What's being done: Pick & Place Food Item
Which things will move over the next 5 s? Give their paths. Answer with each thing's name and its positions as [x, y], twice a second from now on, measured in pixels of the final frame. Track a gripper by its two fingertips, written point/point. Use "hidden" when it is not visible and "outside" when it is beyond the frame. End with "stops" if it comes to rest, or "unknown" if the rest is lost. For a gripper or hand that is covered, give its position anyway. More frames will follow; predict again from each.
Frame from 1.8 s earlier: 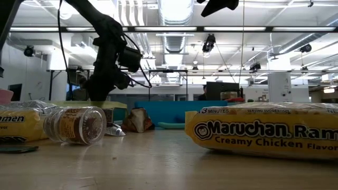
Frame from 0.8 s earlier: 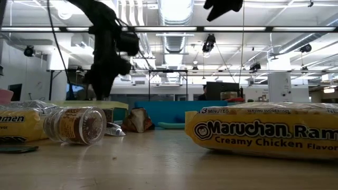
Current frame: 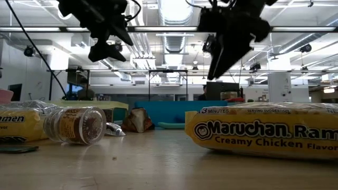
teal-handled knife: [193, 126] [193, 126] [193, 126] [193, 126] [193, 126] [193, 126] [193, 126] [195, 124] [189, 93] [180, 54] [178, 51]
blue plastic bin: [181, 115] [181, 115] [181, 115] [181, 115] [181, 115] [178, 108] [178, 112] stops
robot's left gripper: [124, 61]/[132, 45] [124, 61]/[131, 45] [121, 63]/[128, 48] [121, 63]/[128, 48] [121, 63]/[128, 47] [121, 62]/[128, 47] [120, 62]/[127, 46] [120, 62]/[127, 46] [120, 61]/[130, 45] [139, 50]/[148, 31] [144, 43]/[150, 29]
robot's right gripper: [215, 76]/[210, 79] [209, 116]/[201, 113] [207, 122]/[203, 122] [206, 124]/[204, 123] [208, 126]/[204, 124] [211, 128]/[208, 127] [209, 127]/[208, 126] [214, 126]/[214, 126] [206, 91]/[206, 91] [187, 59]/[187, 59] [181, 51]/[181, 51]

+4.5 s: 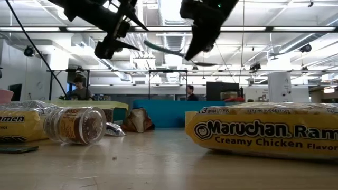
teal-handled knife: [180, 54] [178, 51] [176, 47] [174, 43] [132, 43] [103, 53] [91, 79] [83, 97] hidden hidden hidden
robot's left gripper: [139, 50]/[148, 31] [144, 43]/[150, 29] [145, 37]/[147, 33] [145, 39]/[146, 35] [136, 43]/[137, 40] [86, 50]/[89, 48] [63, 70]/[66, 69] [68, 88]/[71, 87] [56, 99]/[62, 97] [50, 105]/[59, 103] [50, 110]/[59, 109]
robot's right gripper: [187, 59]/[187, 59] [181, 51]/[181, 51] [179, 49]/[179, 49] [177, 46]/[179, 49] [181, 32]/[186, 38] [188, 23]/[193, 30] [188, 24]/[194, 31] [191, 25]/[196, 33] stops

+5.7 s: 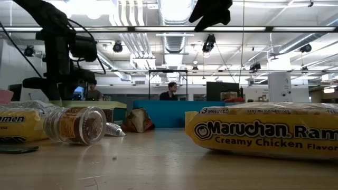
robot's left gripper: [58, 111]/[65, 110] [56, 116]/[67, 116] [75, 100]/[86, 98] [94, 83]/[101, 77] [108, 70]/[110, 67] [106, 66]/[107, 66] [105, 66]/[105, 66] stops
robot's right gripper: [191, 22]/[196, 31] [191, 21]/[196, 30] [191, 21]/[196, 30] [188, 31]/[193, 40] [189, 46]/[199, 57] [189, 91]/[190, 91] [173, 108]/[173, 108] [161, 108]/[161, 108] [156, 105]/[156, 105] [175, 83]/[175, 84] [202, 59]/[192, 74]

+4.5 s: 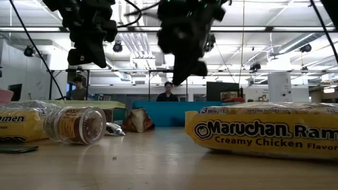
yellow ramen packet: [270, 130] [270, 130] [270, 130] [266, 130] [262, 129] [257, 128] [230, 114] [204, 100] [184, 82] [176, 62] [171, 63]
robot's left gripper: [104, 67]/[104, 66] [103, 67]/[104, 67] [89, 74]/[90, 73] [88, 74]/[88, 73] [88, 74]/[88, 74] stops
robot's right gripper: [175, 83]/[175, 84] [202, 59]/[192, 74] [212, 89]/[197, 104] [223, 117]/[207, 129] [217, 124]/[217, 125] [215, 100]/[214, 100] [200, 72]/[200, 72] [196, 64]/[196, 64] [192, 47]/[192, 47] [184, 35]/[184, 35] [174, 42]/[174, 42]

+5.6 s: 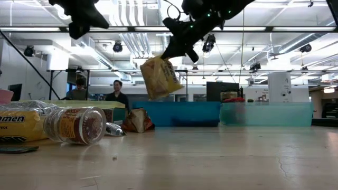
yellow ramen packet: [160, 78] [158, 91] [158, 104] [162, 107] [164, 108] [166, 109] stops
robot's left gripper: [108, 28]/[108, 27] [106, 25]/[106, 24] [104, 28]/[104, 27] [103, 28]/[104, 28] [103, 31]/[103, 30] [104, 36]/[104, 35] [107, 36]/[107, 35] [99, 43]/[99, 42] [89, 49]/[90, 48] [88, 53]/[88, 52] [87, 53]/[88, 52]
robot's right gripper: [162, 58]/[162, 58] [159, 71]/[159, 71] [160, 90]/[160, 90] [170, 94]/[170, 94] [168, 94]/[173, 96] [170, 91]/[180, 93] [170, 66]/[178, 71] [171, 53]/[176, 62] [172, 43]/[173, 55] [161, 22]/[160, 39] [125, 30]/[135, 43]

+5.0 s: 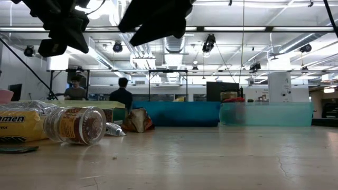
clear spice jar: [75, 126] [75, 126] [75, 126] [75, 126] [75, 126] [75, 126] [75, 126] [75, 126] [75, 126] [75, 126] [68, 116]
robot's left gripper: [87, 53]/[88, 52] [88, 52]/[88, 51] [76, 66]/[82, 55] [73, 68]/[83, 50] [77, 52]/[78, 26] [85, 37]/[65, 15] [78, 72]/[45, 53] [83, 98]/[32, 79] [98, 113]/[54, 105] [94, 140]/[54, 141] [82, 136]/[55, 133]
robot's right gripper: [125, 30]/[135, 43] [115, 27]/[127, 41] [116, 28]/[127, 41] [97, 57]/[112, 68] [101, 43]/[118, 56] outside/[180, 1] outside/[218, 11] outside/[226, 14] outside/[225, 11] outside/[226, 10] outside/[226, 8]

